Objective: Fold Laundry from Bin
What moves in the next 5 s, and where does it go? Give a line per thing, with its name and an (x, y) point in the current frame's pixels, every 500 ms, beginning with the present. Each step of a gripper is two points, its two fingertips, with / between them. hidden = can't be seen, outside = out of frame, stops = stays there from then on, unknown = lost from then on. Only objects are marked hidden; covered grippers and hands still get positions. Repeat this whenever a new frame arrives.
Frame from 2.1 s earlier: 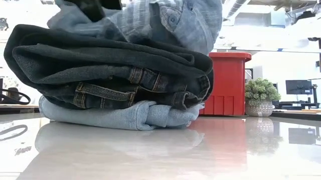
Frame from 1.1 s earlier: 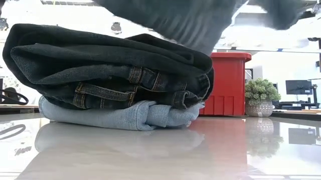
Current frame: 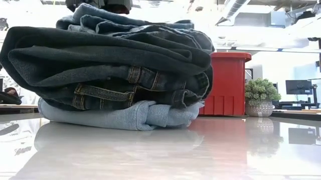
robot's left gripper: (110, 52)/(108, 51) (126, 27)/(122, 23) (117, 15)/(113, 6) (107, 45)/(107, 40) (107, 8)/outside (107, 5)/outside (111, 25)/(117, 21) (112, 26)/(118, 21) (117, 21)/(122, 14) (121, 7)/outside outside
robot's right gripper: outside (147, 42)/(150, 46) (146, 42)/(149, 47) (143, 48)/(147, 52) (145, 30)/(147, 33) (156, 43)/(157, 45) (145, 84)/(150, 88) (150, 103)/(158, 106) (154, 102)/(154, 102) (160, 19)/(160, 19) outside

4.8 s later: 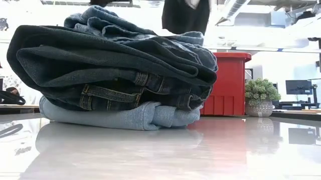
black Puma boxer briefs: (186, 11) (228, 3) (283, 16) (252, 20) (239, 26) (236, 30) (233, 33) (230, 33) (224, 28) (225, 29) (223, 31)

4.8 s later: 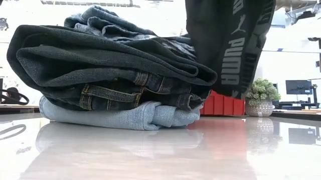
folded dark jeans: (110, 70) (110, 70) (110, 70) (110, 70) (110, 70) (110, 70) (113, 70) (117, 71) (121, 72) (125, 72) (127, 70)
folded light blue jeans: (120, 114) (120, 114) (120, 114) (120, 114) (120, 114) (120, 114) (121, 114) (122, 114) (124, 114) stops
black Puma boxer briefs: (228, 31) (216, 30) (168, 40) (163, 40) (163, 40) (176, 38) (195, 41) (219, 48) (237, 53) (248, 53) (278, 55)
robot's left gripper: outside outside outside outside outside outside outside outside outside (185, 28)/outside (202, 7)/outside

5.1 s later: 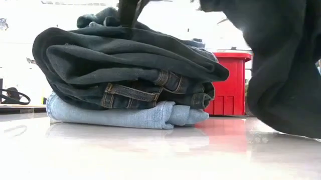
black Puma boxer briefs: (283, 55) (281, 57) (217, 75) (169, 84) (201, 85) (201, 83) (204, 81) (229, 64) (269, 38) (308, 12) hidden

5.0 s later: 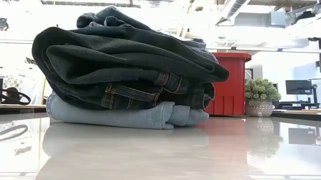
black Puma boxer briefs: hidden hidden hidden (221, 3) (240, 24) (157, 73) (111, 73) (103, 78) (95, 82) (89, 82) (83, 79)

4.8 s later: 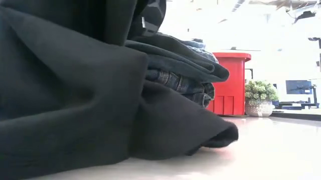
black Puma boxer briefs: (85, 82) (80, 74) (149, 66) (261, 55) (282, 57) (286, 72) (287, 83) (283, 86) (280, 95) (279, 108) (278, 108)
robot's right gripper: outside outside outside outside outside outside outside outside (291, 76)/(269, 90) (280, 80)/(257, 91) (283, 141)/(262, 141)

